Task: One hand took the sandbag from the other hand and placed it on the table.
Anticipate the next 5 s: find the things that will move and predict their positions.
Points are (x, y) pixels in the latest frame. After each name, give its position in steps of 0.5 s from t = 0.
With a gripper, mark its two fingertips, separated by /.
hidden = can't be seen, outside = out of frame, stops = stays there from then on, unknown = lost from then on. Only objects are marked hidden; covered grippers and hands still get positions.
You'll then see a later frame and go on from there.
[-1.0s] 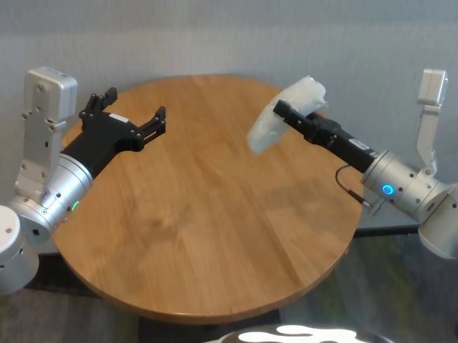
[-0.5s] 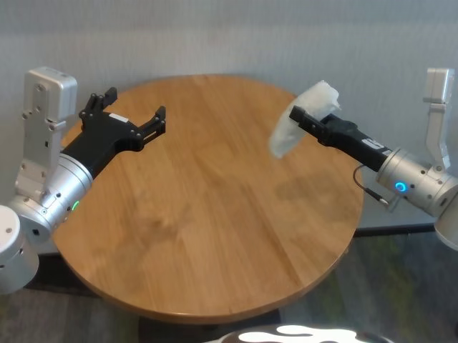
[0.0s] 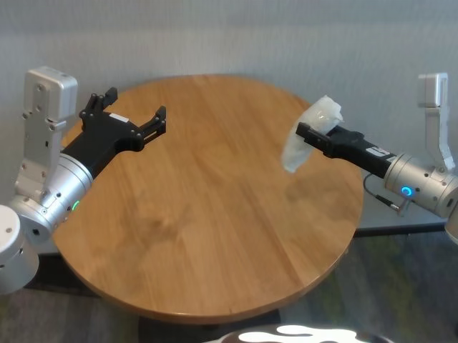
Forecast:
white sandbag: (311, 133) (314, 145) (312, 154) (310, 159) (298, 154) (288, 149) stops
left gripper: (113, 91)/(162, 109) (113, 91)/(162, 109) (113, 91)/(162, 109) (113, 91)/(162, 109) (113, 91)/(162, 109) (113, 91)/(162, 109) (113, 91)/(162, 109) (113, 91)/(162, 109) (113, 91)/(162, 109) (104, 92)/(155, 108) (94, 95)/(145, 109)
right gripper: (300, 129)/(318, 124) (302, 142)/(320, 136) (300, 150)/(318, 143) (297, 155)/(315, 147) (294, 156)/(317, 148) (293, 156)/(320, 147) (292, 156)/(321, 147) (292, 156)/(322, 146) (292, 156)/(322, 146) (261, 134)/(293, 118) (231, 117)/(264, 98)

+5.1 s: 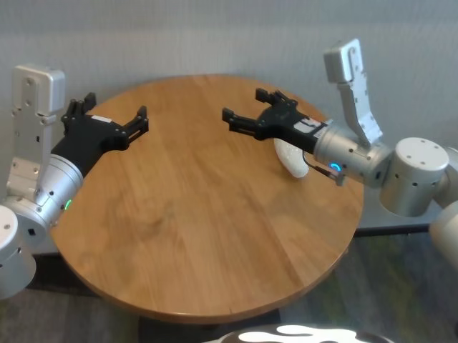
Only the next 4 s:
left gripper: (92, 96)/(143, 109) (91, 97)/(142, 111) (97, 96)/(147, 112) (104, 95)/(155, 116) (104, 95)/(154, 115) (103, 95)/(153, 115) (96, 97)/(147, 115) (77, 101)/(131, 116) (75, 101)/(128, 116)
right gripper: (225, 114)/(258, 94) (215, 104)/(252, 86) (210, 121)/(246, 104) (209, 126)/(244, 109) (209, 126)/(244, 108) (210, 125)/(245, 108) (207, 126)/(243, 108) (202, 129)/(237, 109) (201, 129)/(237, 109)

